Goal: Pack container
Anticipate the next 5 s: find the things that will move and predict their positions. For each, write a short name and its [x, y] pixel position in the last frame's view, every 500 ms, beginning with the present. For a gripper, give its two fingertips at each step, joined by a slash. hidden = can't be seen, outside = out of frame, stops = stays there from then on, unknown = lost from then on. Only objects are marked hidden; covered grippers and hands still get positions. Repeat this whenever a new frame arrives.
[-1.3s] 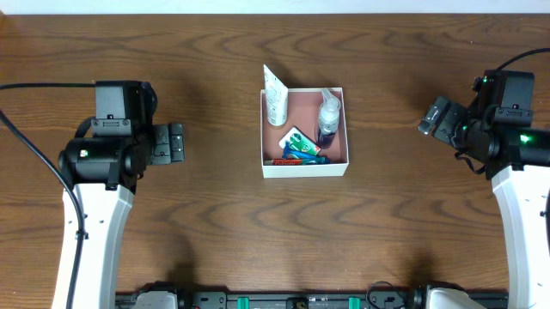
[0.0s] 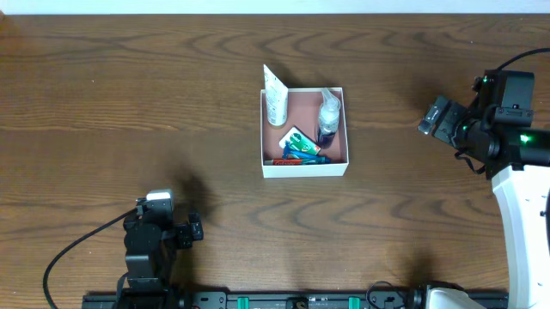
robot's right gripper: [426, 114]/[467, 136] [426, 114]/[467, 136] [426, 114]/[467, 136] [426, 128]/[471, 145] [418, 162]/[469, 159] [395, 199]/[440, 192] [387, 202]/[430, 194] stops

